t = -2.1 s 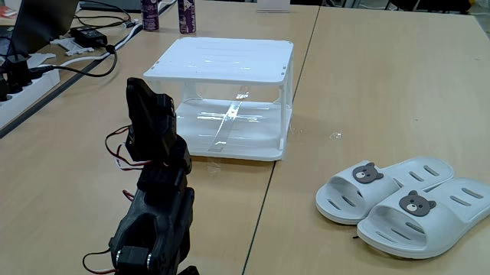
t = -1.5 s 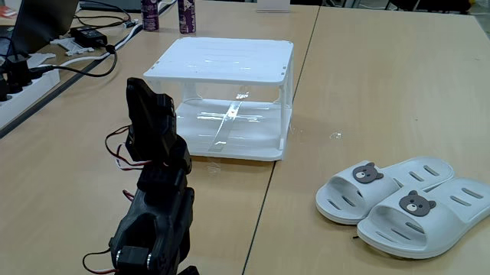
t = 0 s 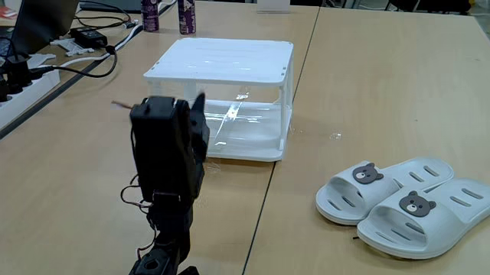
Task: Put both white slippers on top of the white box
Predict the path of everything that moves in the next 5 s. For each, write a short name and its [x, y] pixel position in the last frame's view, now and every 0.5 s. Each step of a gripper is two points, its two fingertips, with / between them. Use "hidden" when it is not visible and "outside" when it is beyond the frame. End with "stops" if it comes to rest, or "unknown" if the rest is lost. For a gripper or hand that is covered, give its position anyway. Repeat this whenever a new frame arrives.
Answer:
white slipper with bear: [384, 188] [384, 188] [384, 188] [384, 188] [385, 187] [387, 185] [393, 115] [356, 27] [283, 9] [203, 12] [161, 21]
gripper: [205, 97]/[205, 97] [284, 178]/[284, 178] [319, 169]/[319, 169] [353, 179]/[351, 185] [376, 161]/[371, 179] [379, 159]/[379, 160] [395, 82]/[394, 83] outside outside outside outside

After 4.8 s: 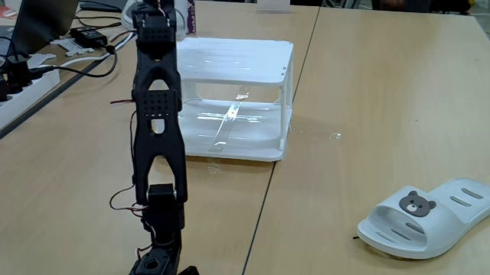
white slipper with bear: [155, 14] [170, 31] [185, 49] stops
gripper: outside [184, 13]/[184, 13] [187, 22]/[185, 36] [186, 19]/[182, 43] [182, 19]/[178, 46] outside [222, 96]/[222, 96] [320, 186]/[320, 186] [347, 221]/[347, 221] [379, 199]/[378, 210] [419, 192]/[415, 207]

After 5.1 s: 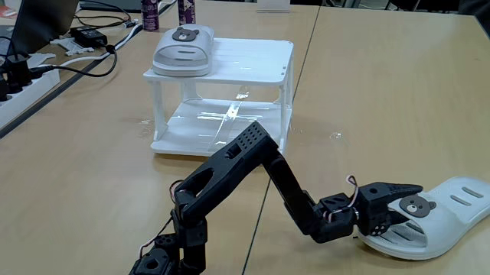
white slipper with bear: [428, 217] [429, 210] [428, 146] [386, 87] [316, 56] [247, 25] [237, 23] [240, 35] [241, 44] [241, 47] [241, 51]
gripper: [425, 190]/[422, 205] [421, 179]/[420, 185] [431, 146]/[431, 146] outside outside outside outside [237, 7]/[236, 10] [240, 22]/[235, 45] [236, 31]/[230, 55] outside

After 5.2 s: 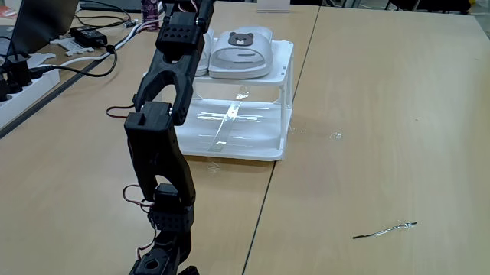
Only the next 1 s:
gripper: outside outside [171, 37]/[171, 37]

